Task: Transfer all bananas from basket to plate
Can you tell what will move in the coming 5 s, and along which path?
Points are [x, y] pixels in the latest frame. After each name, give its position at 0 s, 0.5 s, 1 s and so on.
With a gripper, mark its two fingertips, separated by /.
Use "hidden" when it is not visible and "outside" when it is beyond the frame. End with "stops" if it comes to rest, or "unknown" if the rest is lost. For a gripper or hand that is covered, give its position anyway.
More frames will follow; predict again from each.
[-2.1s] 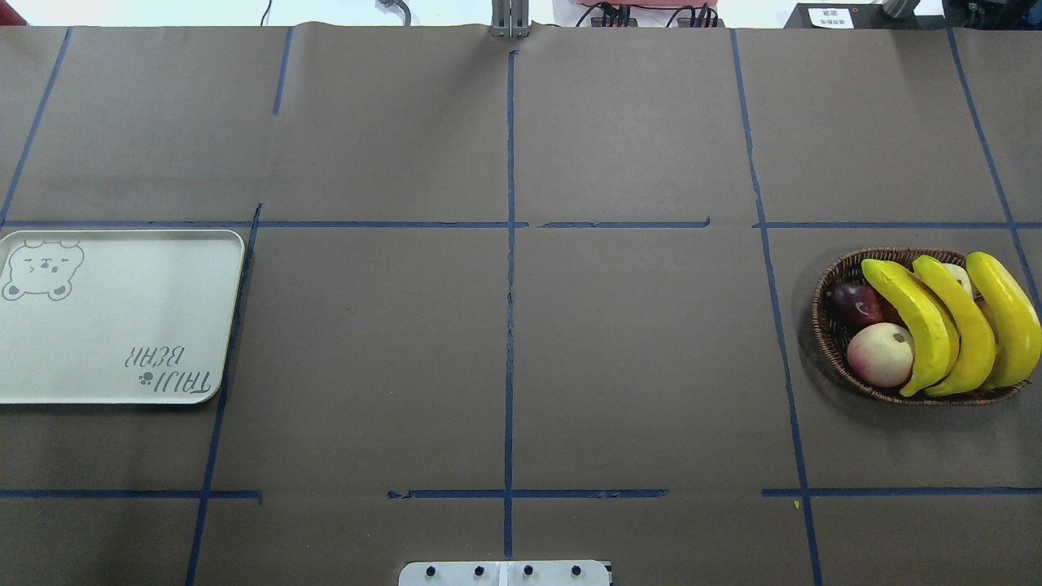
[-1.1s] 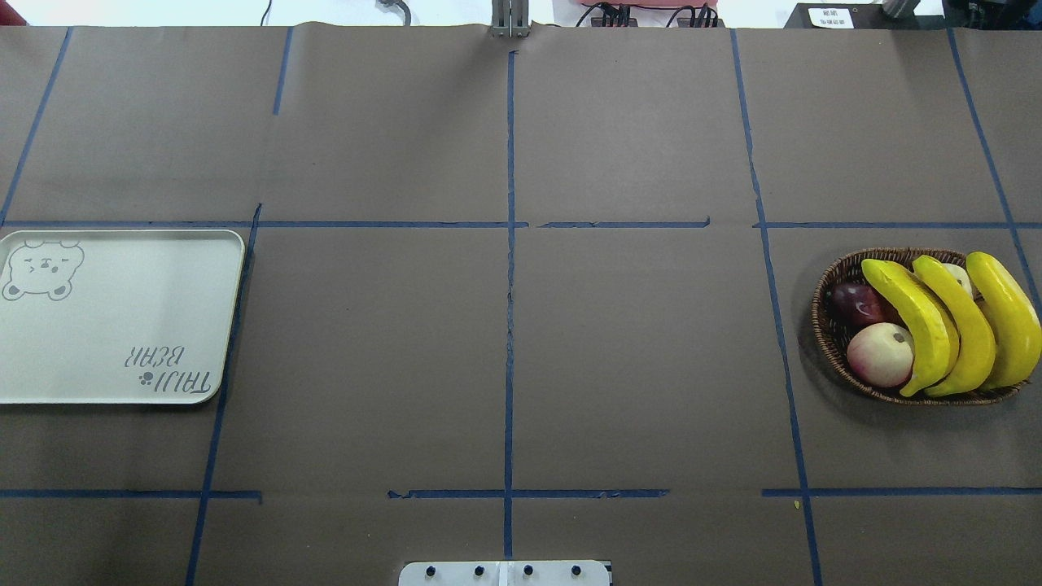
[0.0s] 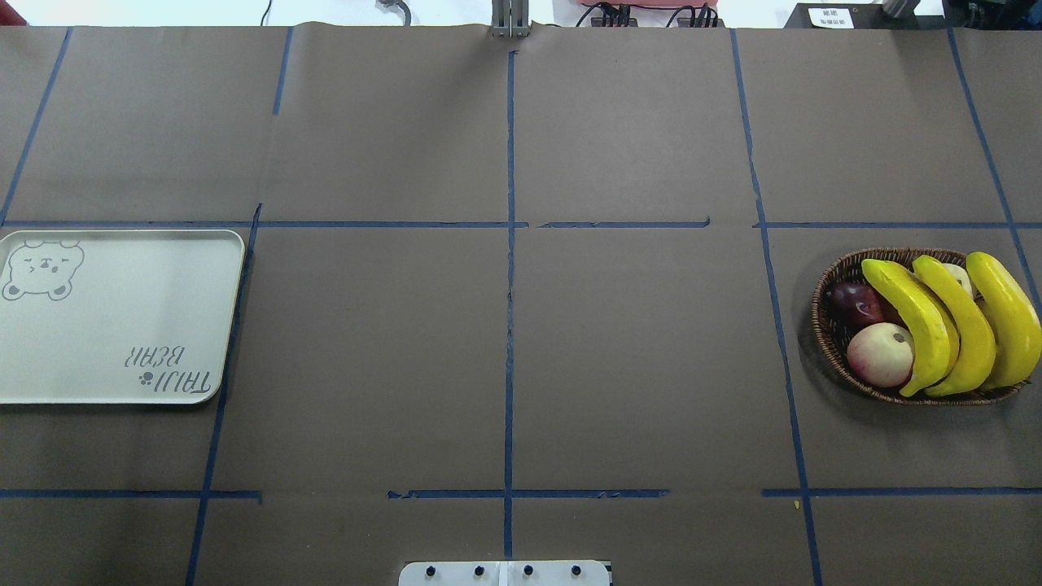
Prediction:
yellow banana: [918, 321] [918, 321] [918, 321] [918, 321] [918, 321] [918, 321] [918, 321] [918, 321] [921, 318] [942, 300] [864, 264]
robot's right gripper: outside outside [1035, 206]/outside [939, 267]/[1001, 268] [915, 316]/[972, 314] [908, 338]/[966, 335] [909, 342]/[961, 340] [911, 344]/[957, 341] [918, 342]/[939, 341] [958, 312]/[977, 313] [835, 255]/[855, 256]

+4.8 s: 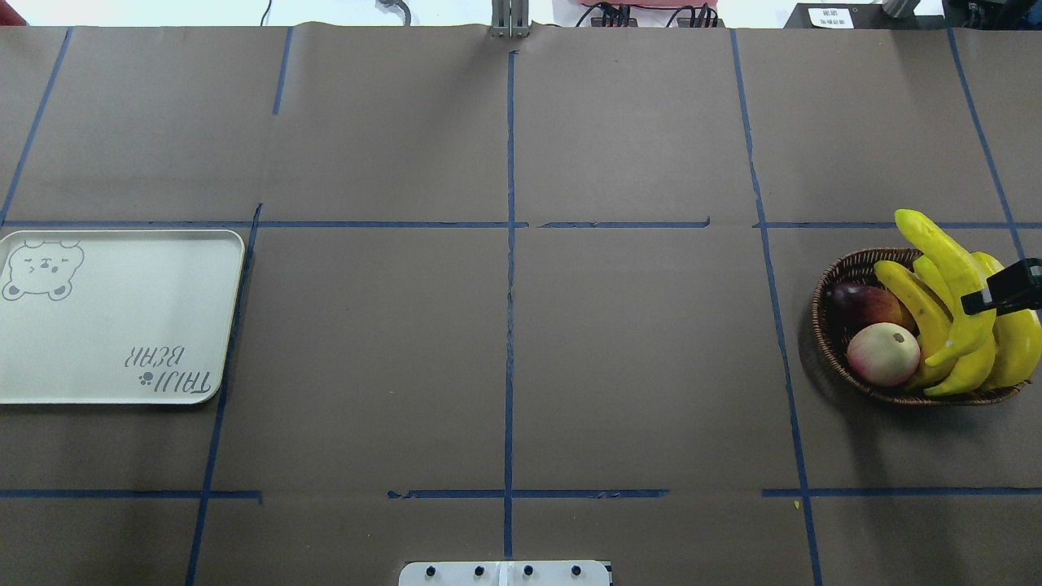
yellow banana: [959, 285] [737, 236] [598, 219] [530, 250] [490, 276] [484, 281] [485, 285] [486, 288] [410, 271] [297, 243] [127, 273]
robot's left gripper: outside outside [81, 162]/[129, 131] [339, 176]/[380, 118] [449, 225]/[491, 171] [467, 253]/[511, 202] [476, 252]/[507, 216] [484, 246]/[501, 228] [468, 244]/[484, 226] [310, 205]/[327, 192] [133, 231]/[152, 224]
robot's right gripper: [927, 284]/[945, 286] [702, 243]/[725, 244] [584, 240]/[605, 248] [523, 274]/[544, 282] [476, 312]/[499, 317] [474, 314]/[496, 318] [475, 313]/[497, 317] [468, 312]/[498, 318] [462, 300]/[525, 314] [550, 255]/[614, 269] [683, 272]/[748, 269]

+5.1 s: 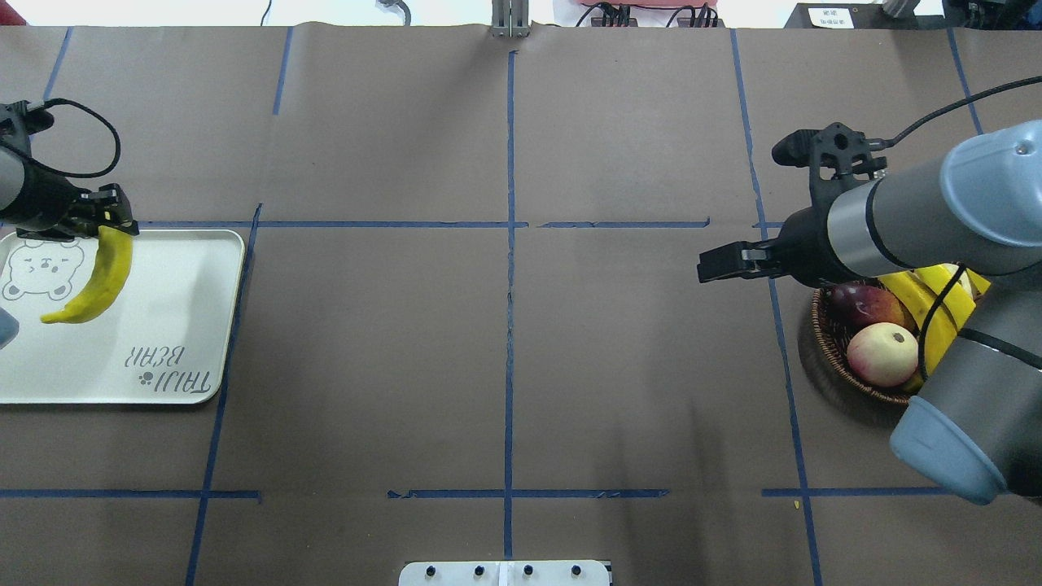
yellow banana: [104, 277] [53, 294] [41, 301] stops
thick yellow banana: [1009, 319] [1009, 319] [1009, 319] [1009, 319] [1009, 319] [1009, 319] [1009, 319] [1009, 319] [1009, 319] [1008, 316] [1019, 298]
robot's left gripper: [119, 234]/[139, 228] [52, 260]/[73, 253] [27, 267]/[56, 259] outside/[63, 242] [8, 254]/[69, 239] [9, 248]/[70, 233] stops
robot's right gripper: [698, 274]/[762, 270] [751, 283]/[815, 276] [758, 280]/[822, 273] [808, 263]/[871, 257] [948, 281]/[1009, 268] outside outside [1018, 359]/outside [1008, 361]/outside [999, 353]/outside [1025, 330]/outside

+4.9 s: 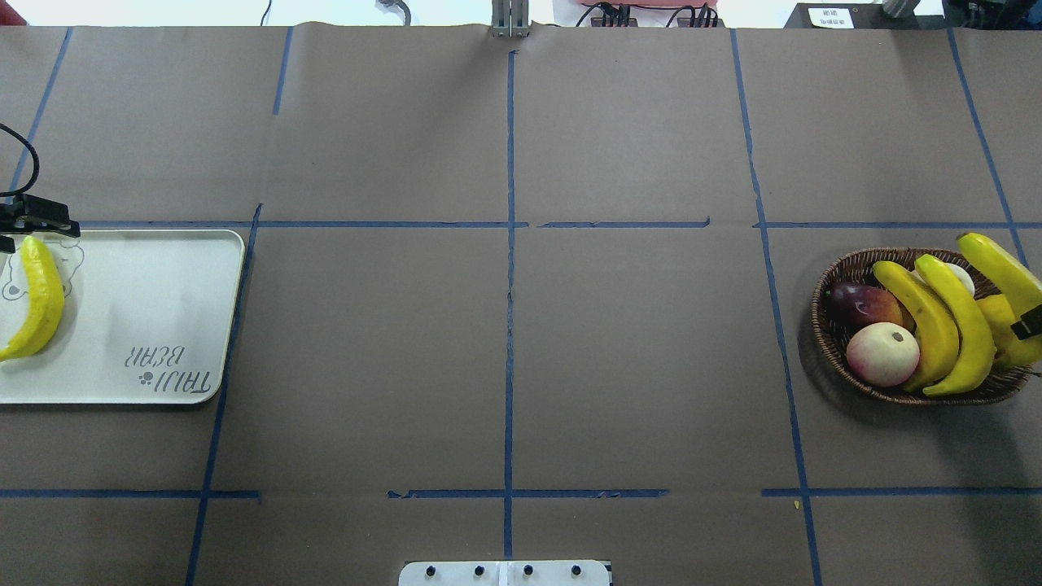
thick yellow banana: [1019, 298] hidden hidden hidden [560, 288] [531, 314] [526, 316] [526, 316] [527, 322] [527, 329] [385, 299]
robot's left gripper: [15, 246]/[75, 231] [17, 245]/[77, 231] [70, 226]/[125, 203] [235, 211]/[278, 170] [346, 212]/[388, 166] [441, 243]/[487, 195] [484, 276]/[532, 230] [503, 294]/[549, 254] [521, 295]/[545, 274] [519, 288]/[538, 272] [410, 243]/[427, 229]
robot's right gripper: [1016, 333]/[1040, 324] outside [971, 209]/[994, 213] [673, 220]/[701, 231] [540, 331]/[570, 337] [511, 357]/[542, 361] [508, 357]/[539, 360] [507, 357]/[538, 360] [506, 356]/[539, 360] [493, 345]/[561, 354] [526, 316]/[597, 328]

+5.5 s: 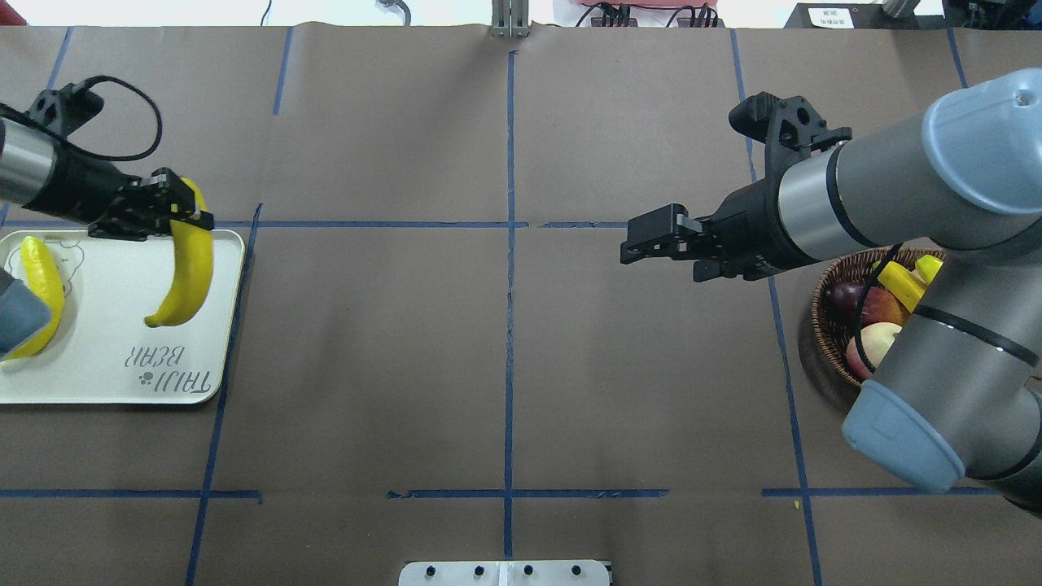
thick yellow banana: [189, 256] [88, 282] [67, 296] [80, 301] [93, 304] stops
robot's left gripper: [199, 232]/[217, 223] [88, 259]/[109, 254] [62, 277]/[93, 273] [49, 283]/[112, 275] [71, 278]/[134, 268] [84, 268]/[149, 257] [89, 264]/[154, 253] stops
robot's right gripper: [626, 256]/[692, 271] [716, 237]/[784, 236] [775, 231]/[843, 224] [823, 233]/[891, 222] [895, 264]/[962, 249] [961, 296]/[1022, 294] [977, 322]/[1029, 323] [977, 340]/[1026, 339] [958, 358]/[1003, 354] [958, 361]/[986, 358] [960, 359]/[977, 356]

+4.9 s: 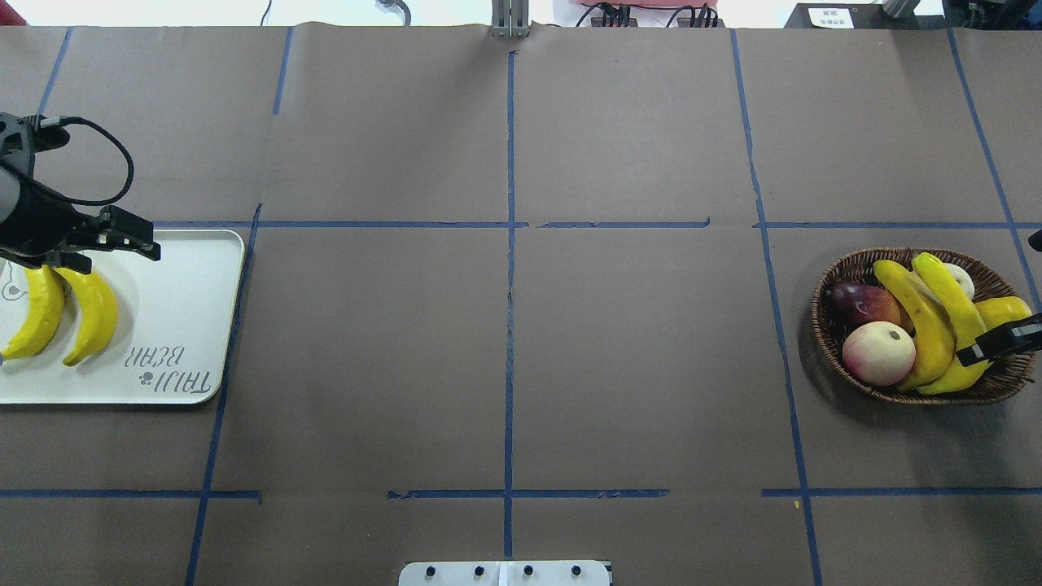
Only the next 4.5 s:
slender yellow banana: [961, 324] [933, 286] [905, 247] [877, 209] [715, 238] [538, 274] [514, 284] [513, 288] stops
robot's left gripper: [92, 266]/[156, 254] [92, 265]/[157, 253] [97, 265]/[161, 252] [162, 244]/[222, 224] [282, 235]/[331, 204] [363, 224]/[411, 189] [452, 248]/[503, 215] [493, 260]/[544, 229] [513, 259]/[539, 243] [517, 257]/[536, 246]
robot's right gripper: [959, 359]/[976, 356] [995, 350]/[1011, 347] [1033, 326]/outside [887, 250]/[901, 254] [636, 256]/[656, 263] [518, 317]/[541, 321] [501, 326]/[524, 330] [499, 329]/[522, 333] [500, 330]/[523, 333] [493, 324]/[540, 331]

